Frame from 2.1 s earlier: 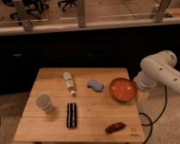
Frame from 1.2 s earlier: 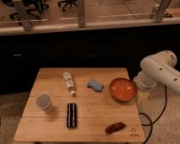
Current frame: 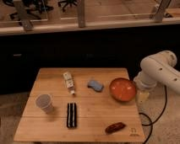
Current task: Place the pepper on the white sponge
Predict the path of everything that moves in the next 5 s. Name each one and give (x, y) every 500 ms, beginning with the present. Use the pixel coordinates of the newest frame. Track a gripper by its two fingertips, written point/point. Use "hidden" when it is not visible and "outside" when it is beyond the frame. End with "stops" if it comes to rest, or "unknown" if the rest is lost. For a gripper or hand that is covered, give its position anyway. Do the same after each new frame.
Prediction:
robot's right gripper: (139, 104)/(133, 83) (139, 104)/(133, 83) (139, 104)/(133, 83) (139, 104)/(133, 83) (139, 104)/(133, 83) (139, 104)/(133, 83) (139, 104)/(133, 83) (139, 104)/(133, 83) (139, 104)/(133, 83) (135, 109)/(129, 89) (132, 113)/(125, 93)

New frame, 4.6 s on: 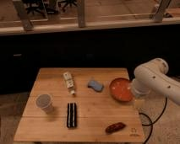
dark red pepper: (115, 128) (115, 128) (115, 128) (115, 128) (115, 128) (115, 128) (115, 128) (115, 127) (114, 125) (112, 122) (111, 118)
robot's right gripper: (134, 110)/(127, 90) (130, 115)/(124, 95) (127, 119)/(120, 99) (124, 122)/(117, 102) (121, 126)/(115, 106) (120, 129)/(115, 110) (119, 132)/(113, 112) (118, 129)/(114, 117) (116, 124)/(116, 122) (116, 123)/(116, 121) (116, 118)/(116, 116)

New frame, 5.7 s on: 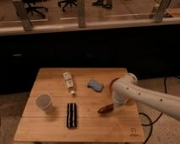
dark red pepper: (108, 108) (105, 102) (100, 96) (96, 91) (94, 88) (92, 86) (91, 86) stops
robot's right gripper: (113, 108)/(112, 107) (110, 102)/(109, 100) (105, 96)/(105, 95) (100, 92)/(100, 90) (98, 89)/(98, 87) (96, 87)/(96, 86) (96, 87)/(95, 86) (95, 87)/(95, 86) (95, 87)/(95, 86) (95, 87)/(94, 85) (95, 88)/(94, 85)

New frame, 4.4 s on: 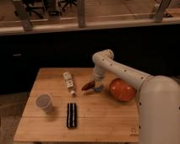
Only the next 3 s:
robot's right gripper: (95, 87)/(94, 86) (95, 88)/(94, 85) (95, 89)/(93, 84) (95, 89)/(93, 83) (96, 91)/(92, 81) (96, 91)/(92, 81) (97, 91)/(93, 79)

